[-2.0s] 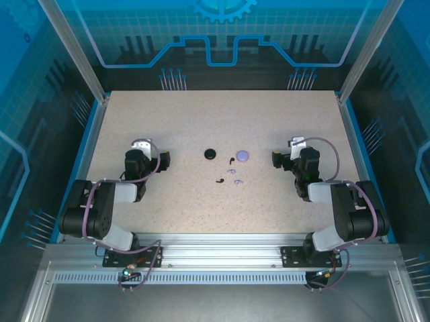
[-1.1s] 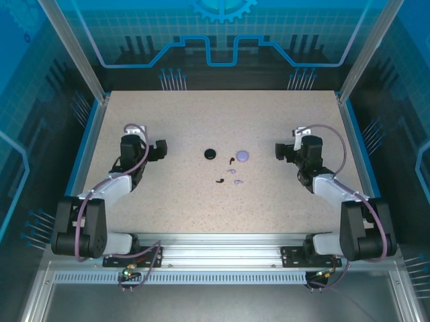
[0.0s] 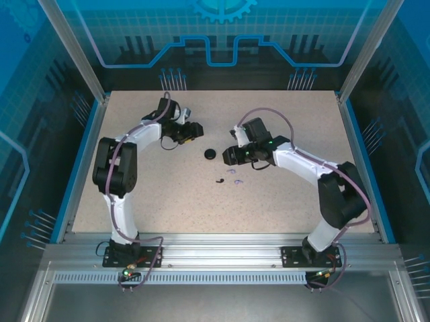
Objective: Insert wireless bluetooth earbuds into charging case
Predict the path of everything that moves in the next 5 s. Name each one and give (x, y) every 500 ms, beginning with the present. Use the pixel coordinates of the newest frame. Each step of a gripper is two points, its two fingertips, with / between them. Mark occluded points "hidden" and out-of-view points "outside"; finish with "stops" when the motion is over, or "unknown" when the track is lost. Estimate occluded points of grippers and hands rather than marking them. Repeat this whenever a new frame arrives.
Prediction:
black round charging case: (210, 154) (210, 154) (210, 154) (210, 156) (210, 156) (210, 156) (210, 156) (210, 155) (209, 152) (209, 146) (210, 141)
robot's left gripper: (194, 137)/(203, 134) (205, 141)/(212, 138) (208, 147)/(214, 144) (205, 155)/(211, 153) (201, 154)/(209, 151) (200, 150)/(207, 146) (200, 153)/(207, 149) (202, 155)/(209, 151) (205, 154)/(210, 150) (208, 154)/(210, 152) (207, 133)/(209, 132)
robot's right gripper: (225, 157)/(233, 156) (218, 159)/(223, 159) (213, 159)/(217, 160) (215, 158)/(220, 159) (215, 158)/(221, 159) (215, 156)/(220, 158) (213, 155)/(219, 157) (213, 154)/(216, 155) (213, 153)/(215, 154) (213, 152)/(217, 154) (227, 127)/(233, 129)

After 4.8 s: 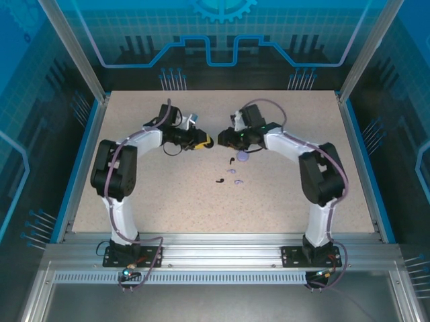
black round charging case: (208, 142) (213, 139) (218, 135) (219, 138) (219, 142) (221, 138) (223, 131) (222, 124) (220, 125) (219, 126) (219, 130)
robot's left gripper: (208, 143)/(210, 141) (210, 129)/(211, 129) (218, 135)/(218, 137) (219, 141)/(220, 143) (219, 142)/(220, 144) (218, 140)/(220, 145) (213, 128)/(216, 135) (218, 127)/(220, 132) stops
robot's right gripper: (219, 141)/(224, 144) (234, 128)/(239, 128) (229, 141)/(231, 136) (225, 141)/(225, 137) (222, 142)/(222, 140) (222, 140)/(222, 138) (228, 128)/(229, 127) (226, 123)/(227, 121) (224, 124)/(225, 122) (223, 124)/(224, 123) (224, 128)/(227, 123)

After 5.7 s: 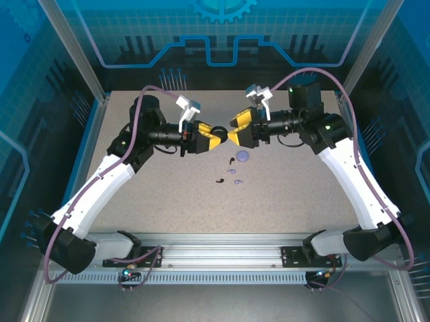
black round charging case: (218, 135) (219, 137) (219, 137) (220, 138) (221, 139) (220, 140) (214, 142) (208, 145) stops
robot's left gripper: (219, 135)/(220, 140) (220, 138)/(220, 142) (219, 138)/(220, 143) (220, 141)/(220, 145) (220, 140)/(221, 144) (222, 141)/(223, 145) (212, 141)/(214, 144) (208, 145)/(210, 149) stops
robot's right gripper: (229, 133)/(232, 124) (222, 134)/(225, 125) (221, 133)/(225, 125) (224, 122)/(231, 115) (241, 123)/(252, 119) (245, 148)/(258, 145) (239, 163)/(250, 161) (229, 163)/(239, 163) (227, 159)/(236, 159) stops

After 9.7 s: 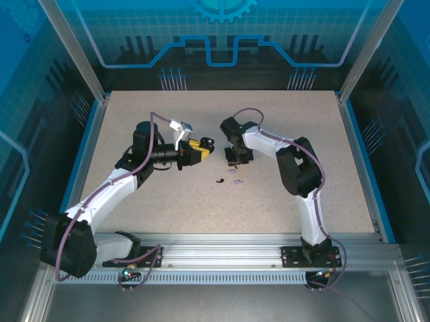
black round charging case: (207, 145) (207, 146) (207, 145) (206, 144) (204, 142) (204, 140) (205, 138) (210, 133) (215, 128) (218, 124) (219, 122)
robot's left gripper: (206, 147)/(208, 150) (206, 147)/(208, 151) (206, 147)/(208, 151) (205, 146)/(207, 149) (204, 143)/(206, 145) (204, 142)/(206, 145) (205, 139)/(207, 142) (212, 136)/(214, 138) (215, 129)/(218, 132) (219, 124)/(222, 126) (221, 122)/(223, 124)
robot's right gripper: (234, 163)/(240, 163) (235, 163)/(239, 163) (237, 159)/(241, 160) (236, 154)/(240, 155) (238, 148)/(242, 149) (239, 141)/(243, 142) (237, 130)/(241, 131) (231, 116)/(235, 116) (224, 109)/(228, 108) (222, 108)/(226, 107) (220, 110)/(223, 109)

